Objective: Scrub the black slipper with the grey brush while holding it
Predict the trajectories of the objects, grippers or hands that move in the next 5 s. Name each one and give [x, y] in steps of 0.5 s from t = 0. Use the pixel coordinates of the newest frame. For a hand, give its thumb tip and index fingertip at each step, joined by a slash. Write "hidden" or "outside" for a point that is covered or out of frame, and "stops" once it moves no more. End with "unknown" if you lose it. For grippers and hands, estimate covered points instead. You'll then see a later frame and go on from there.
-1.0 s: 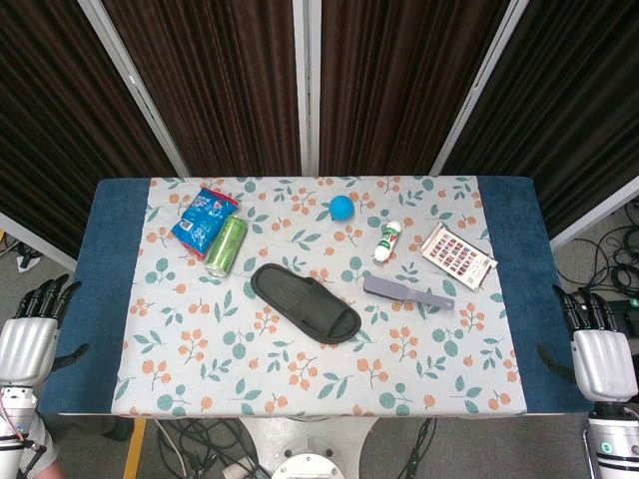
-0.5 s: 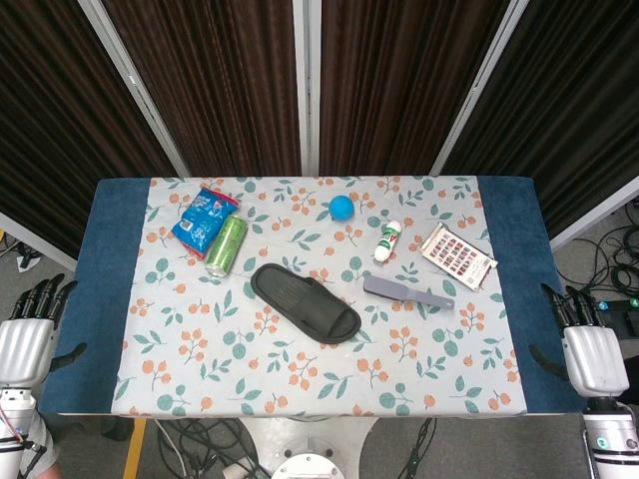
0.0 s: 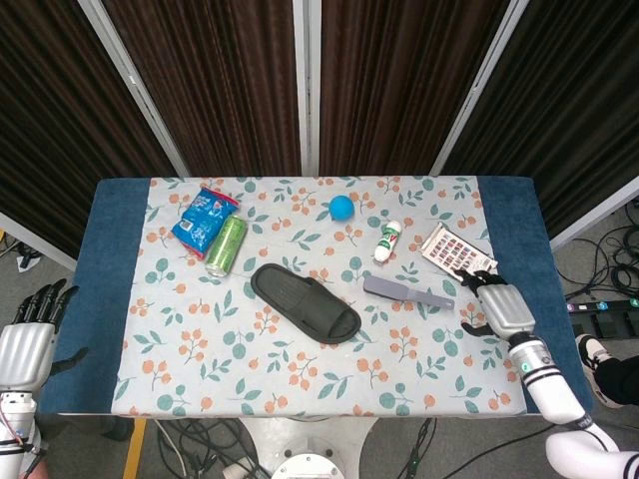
grey brush: [406, 291] [406, 291] [406, 291] [406, 291] [406, 291] [403, 290] [403, 280] [401, 268] [397, 273] [389, 283] [358, 292]
left robot hand: [87, 350]/[78, 287] [86, 353]/[77, 291] [84, 355]/[75, 294] [84, 358]/[73, 296] [83, 359]/[70, 297] [88, 353]/[75, 291] [127, 327]/[125, 268] [228, 304]/[258, 253] [257, 308]/[294, 267] [262, 306]/[295, 272] [265, 308]/[295, 274]
right robot hand: [462, 324]/[455, 271] [432, 312]/[428, 286] [422, 315]/[418, 289] [416, 317]/[412, 290] [412, 318]/[410, 290] [413, 303]/[409, 288] [415, 295]/[411, 280] [415, 282]/[411, 266] [412, 286]/[407, 270] [404, 296]/[397, 280] [373, 300]/[365, 285]

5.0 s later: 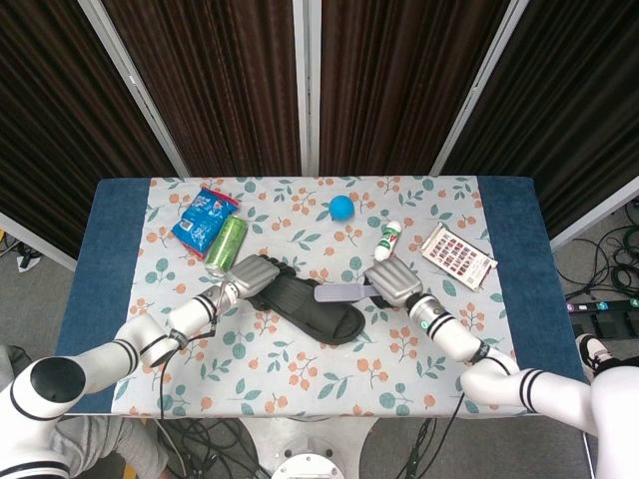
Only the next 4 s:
grey brush: [358, 292] [347, 310] [342, 293] [352, 323] [336, 303] [348, 318] [343, 309] [379, 303] [402, 293]
left robot hand: [265, 308]/[295, 274] [264, 307]/[293, 273] [263, 308]/[293, 274] [262, 308]/[292, 274] [261, 309]/[292, 275] [259, 309]/[290, 275] [259, 309]/[292, 273] [258, 301]/[292, 258] [249, 280]/[276, 235]
right robot hand: [373, 300]/[365, 285] [367, 317]/[355, 303] [360, 299]/[349, 285] [372, 327]/[358, 314] [355, 306]/[343, 294] [368, 321]/[355, 310] [362, 313]/[350, 301] [397, 310]/[388, 295] [417, 300]/[408, 285]

